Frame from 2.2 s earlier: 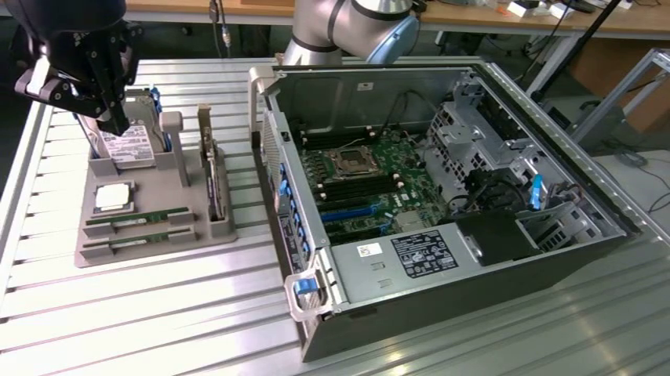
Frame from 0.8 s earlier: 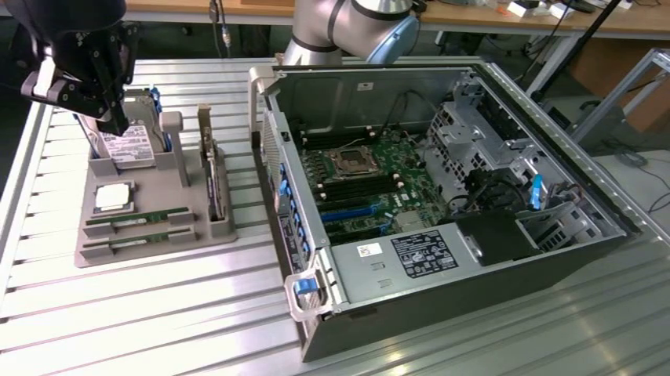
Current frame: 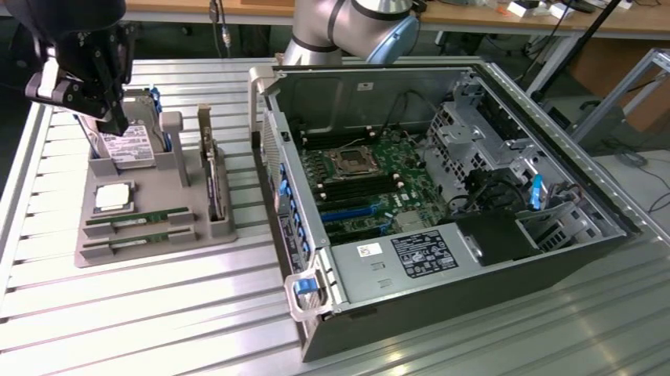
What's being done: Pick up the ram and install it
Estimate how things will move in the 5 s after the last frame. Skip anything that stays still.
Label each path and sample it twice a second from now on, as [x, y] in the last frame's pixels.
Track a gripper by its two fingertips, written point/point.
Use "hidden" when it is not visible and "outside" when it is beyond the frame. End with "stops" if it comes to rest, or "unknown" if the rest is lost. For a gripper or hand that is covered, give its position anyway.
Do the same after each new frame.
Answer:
gripper: [117, 128]/[117, 128] [117, 128]/[117, 129] [117, 129]/[116, 129] [116, 129]/[116, 129] [116, 129]/[116, 129] [116, 129]/[116, 130] [119, 121]/[113, 138] [119, 121]/[113, 139] [120, 123]/[114, 141] [121, 127]/[115, 144] [122, 129]/[116, 147]

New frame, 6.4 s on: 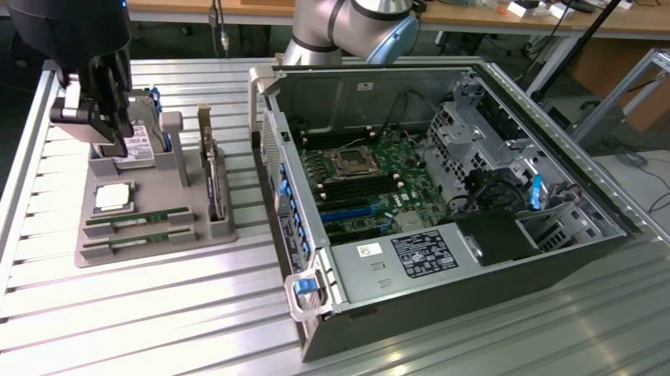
gripper: [124, 135]/[119, 152] [125, 136]/[119, 154] [125, 138]/[120, 155] [126, 140]/[121, 157] [127, 142]/[122, 160] [128, 145]/[123, 162] [129, 147]/[124, 164] [130, 149]/[125, 166] [131, 152]/[126, 169] stops

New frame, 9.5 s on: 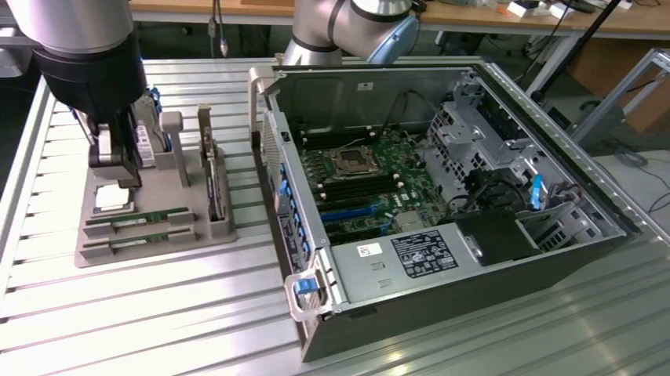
gripper: [133, 166]/[132, 183] [134, 169]/[133, 185] [135, 170]/[134, 187] [136, 173]/[135, 190] [136, 178]/[135, 196] [136, 182]/[135, 200] [138, 184]/[137, 201] [142, 185]/[142, 202] stops

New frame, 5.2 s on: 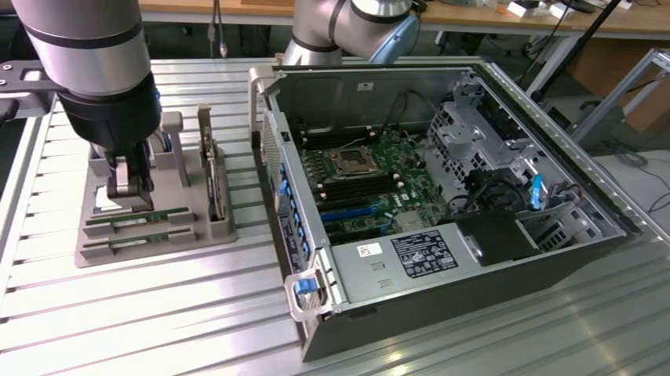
gripper: [145, 190]/[144, 207] [145, 191]/[145, 208] [146, 192]/[145, 209] [146, 195]/[146, 211] [147, 196]/[147, 213] [147, 198]/[147, 215] [148, 200]/[148, 216] [149, 201]/[148, 218] stops

